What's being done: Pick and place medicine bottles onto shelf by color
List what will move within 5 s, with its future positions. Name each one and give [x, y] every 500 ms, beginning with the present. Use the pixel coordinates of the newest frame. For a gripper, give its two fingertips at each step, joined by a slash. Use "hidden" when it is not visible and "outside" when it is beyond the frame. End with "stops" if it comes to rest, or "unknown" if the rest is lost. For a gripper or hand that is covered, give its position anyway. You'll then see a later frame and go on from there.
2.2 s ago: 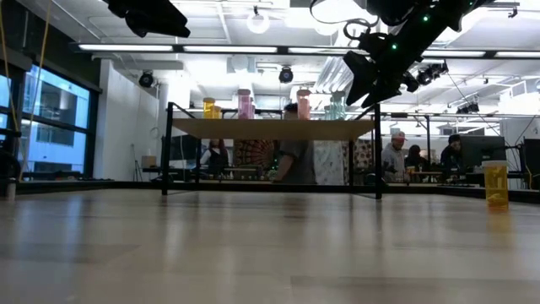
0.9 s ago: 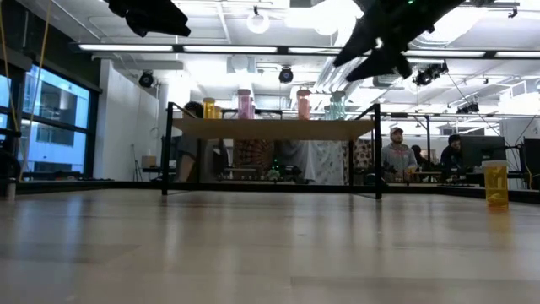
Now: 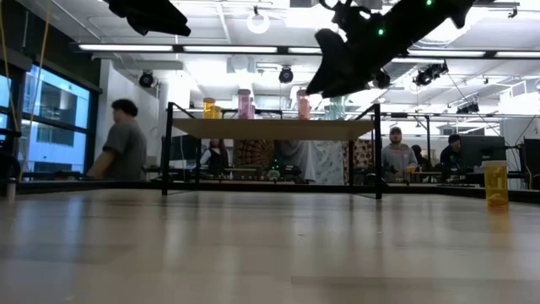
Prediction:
robot's right gripper: [307, 96]/[321, 99] [324, 49]/[336, 55] [345, 60]/[351, 61] [353, 70]/[355, 73] [345, 93]/[347, 95] [345, 95]/[346, 98] [341, 100]/[342, 102] [339, 105]/[340, 108] [336, 102]/[338, 105] [340, 98]/[342, 101] [342, 84]/[345, 88]

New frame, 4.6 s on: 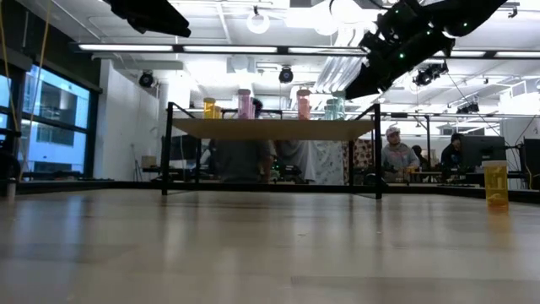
robot's right gripper: [342, 96]/[345, 99] [343, 89]/[347, 92] [347, 96]/[351, 98] [346, 96]/[350, 98] [357, 98]/[363, 101] [381, 87]/[388, 95] [420, 97]/[426, 105] [455, 118]/[460, 125] [480, 112]/[483, 119] [503, 109]/[507, 120] [504, 117]/[514, 125]

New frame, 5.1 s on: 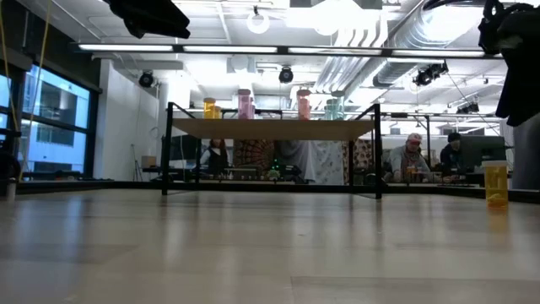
amber pill bottle with white cap: [496, 184] [496, 184] [496, 184] [496, 184] [495, 184] [494, 184] [489, 178] [460, 148] [407, 95] [352, 45] [297, 15]
robot's left gripper: [189, 35]/[188, 26] [189, 35]/[187, 24] [189, 35]/[187, 24] [189, 35]/[187, 24] [189, 35]/[187, 24] [189, 35]/[187, 25] [189, 35]/[187, 25] [186, 40]/[191, 28] [195, 54]/[200, 42] [208, 61]/[210, 42] [209, 54]/[207, 30]
robot's right gripper: [501, 118]/[513, 126] [507, 134]/[521, 138] [504, 143]/[524, 148] [494, 168]/[520, 169] [474, 171]/[501, 171] [479, 175]/[493, 174] [476, 170]/[487, 170] [452, 142]/[462, 142] [404, 81]/[412, 84] [347, 37]/[352, 43] outside/[295, 4]

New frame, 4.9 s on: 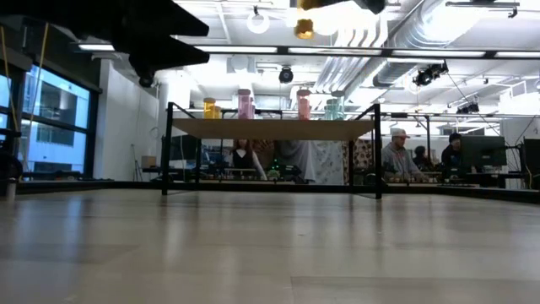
amber pill bottle with white cap: [305, 16] [267, 10] [257, 22] [248, 34] [243, 35] [239, 37] [239, 39] [238, 42] [238, 44] [238, 47] [238, 50]
robot's left gripper: [208, 58]/[207, 35] [219, 37]/[218, 8] [231, 33]/[228, 1] [239, 51]/[237, 25] [243, 57]/[241, 33] [245, 54]/[242, 31] [245, 57]/[242, 35] [244, 51]/[242, 39] stops
robot's right gripper: outside/[305, 10] outside/[270, 4] [252, 3]/[256, 15] [244, 19]/[247, 29] [240, 21]/[243, 30] [236, 21]/[239, 31] [232, 22]/[235, 32] [233, 25]/[236, 35] [233, 25]/[236, 35] [232, 22]/[237, 39] [237, 14]/[244, 33]

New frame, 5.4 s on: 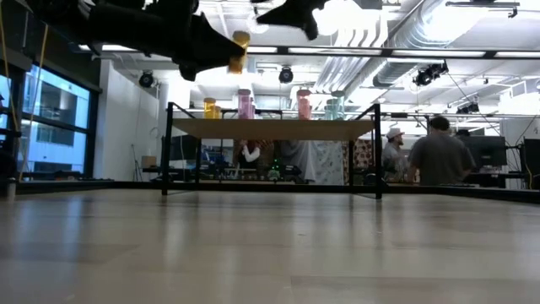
amber pill bottle with white cap: [238, 52] [223, 64] [208, 76] [198, 88] [202, 97] [205, 95] [206, 87] [205, 87] [204, 93] [203, 99] [201, 103]
robot's left gripper: [243, 57]/[244, 52] [224, 64]/[227, 61] [196, 75]/[201, 73] [200, 91]/[205, 89] [205, 100]/[210, 98] [205, 103]/[210, 101] [207, 95]/[212, 93] [204, 83]/[210, 81] [210, 97]/[217, 96] [205, 101]/[212, 101] [200, 106]/[207, 106]
robot's right gripper: [249, 4]/[255, 23] outside/[286, 1] outside/[288, 4] outside/[288, 4] outside/[288, 4] outside/[288, 4] outside/[288, 4] outside/[290, 9] stops

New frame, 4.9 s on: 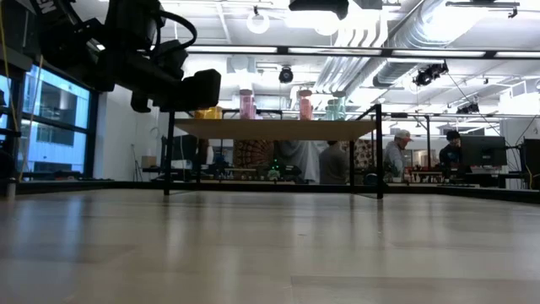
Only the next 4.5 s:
robot's left gripper: [200, 106]/[208, 105] [200, 106]/[207, 106] [199, 107]/[211, 106] [197, 106]/[213, 106] [197, 106]/[213, 106] [201, 96]/[218, 97] [198, 96]/[215, 98] [198, 96]/[215, 98] [195, 95]/[212, 95] [198, 88]/[216, 88]

